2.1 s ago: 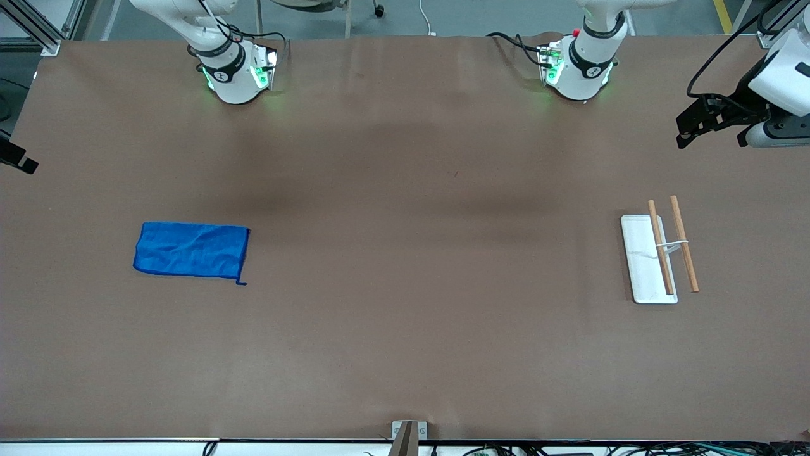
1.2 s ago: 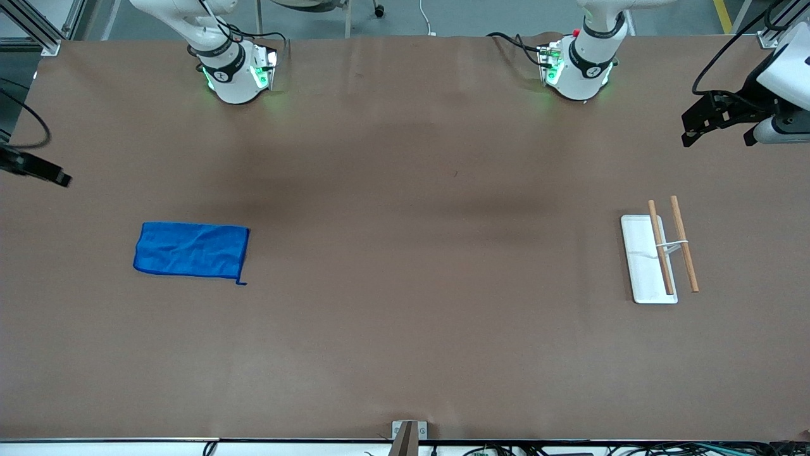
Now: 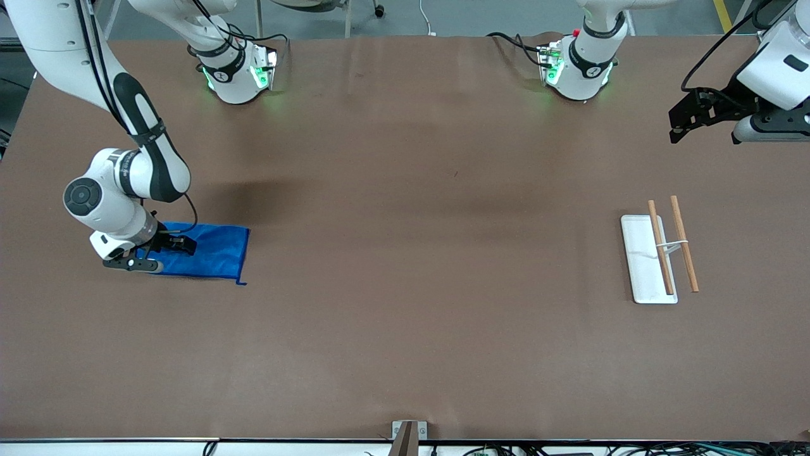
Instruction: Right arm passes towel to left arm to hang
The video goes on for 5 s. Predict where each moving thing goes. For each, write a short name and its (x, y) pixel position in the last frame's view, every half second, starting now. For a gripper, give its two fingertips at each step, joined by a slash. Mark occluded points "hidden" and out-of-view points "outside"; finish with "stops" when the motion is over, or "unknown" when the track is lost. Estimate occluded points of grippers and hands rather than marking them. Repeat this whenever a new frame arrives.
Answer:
blue towel: (191, 250) (191, 250) (193, 250) (197, 250) (233, 247) (320, 228) (387, 209) (416, 203) (424, 200) (437, 198) (458, 235)
robot's left gripper: (673, 140)/(730, 140) (660, 134)/(713, 137) (636, 152)/(686, 158) (547, 205)/(585, 215) (480, 237)/(497, 241) (453, 241)/(457, 246) (443, 217)/(435, 222) (442, 207)/(427, 209) (436, 210)/(423, 212) (434, 216)/(432, 217) (456, 231)/(455, 231)
robot's right gripper: (158, 249)/(189, 251) (165, 248)/(190, 250) (179, 249)/(183, 249) (172, 246)/(174, 246) (216, 245)/(218, 245) (315, 223)/(316, 223) (380, 202)/(381, 202) (413, 197)/(414, 197) (416, 196)/(417, 196) (428, 186)/(429, 186) (417, 188)/(425, 188)

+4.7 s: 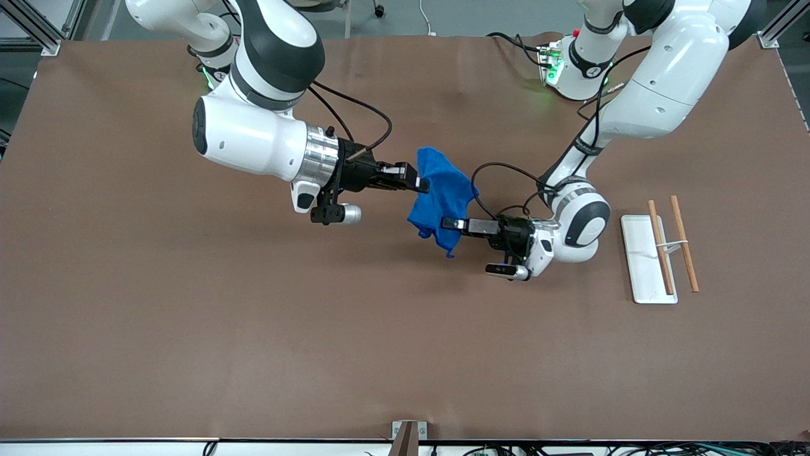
blue towel: (442, 199) (469, 261) (524, 256) (581, 249) (615, 237) (651, 225) (672, 236) (678, 243) (680, 247) (672, 247) (657, 247)
robot's left gripper: (441, 222)/(439, 222) (473, 241)/(472, 241) (508, 249)/(508, 249) (585, 246)/(585, 245) (632, 229)/(632, 228) (675, 214)/(676, 213) (715, 233)/(716, 233) (729, 249)/(730, 249) (727, 255)/(731, 253) (726, 259)/(739, 252) (731, 265)/(762, 251)
robot's right gripper: (428, 187)/(429, 187) (376, 199)/(397, 199) (254, 225)/(292, 233) (138, 214)/(177, 230) (50, 189)/(91, 204) outside/(41, 183) outside/(36, 174) outside/(37, 169) outside/(35, 168) outside/(29, 163) outside/(27, 163)

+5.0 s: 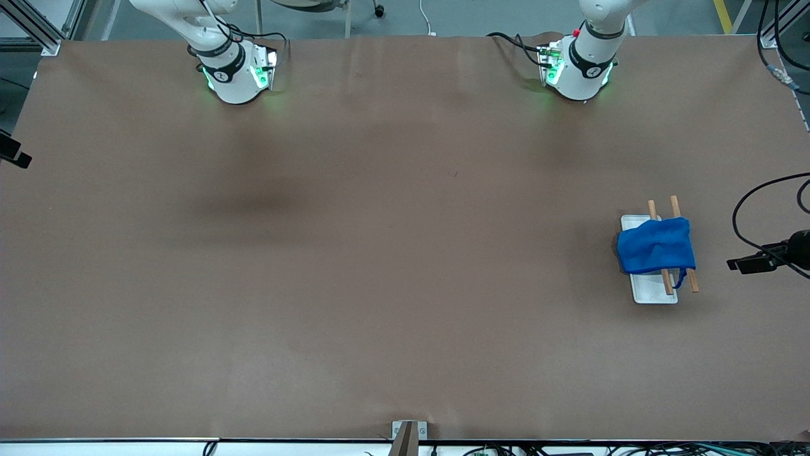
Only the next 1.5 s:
robot's left gripper: (731, 265)/(763, 251) (746, 231)/(792, 222) (738, 176)/(797, 170) (703, 157)/(761, 155)

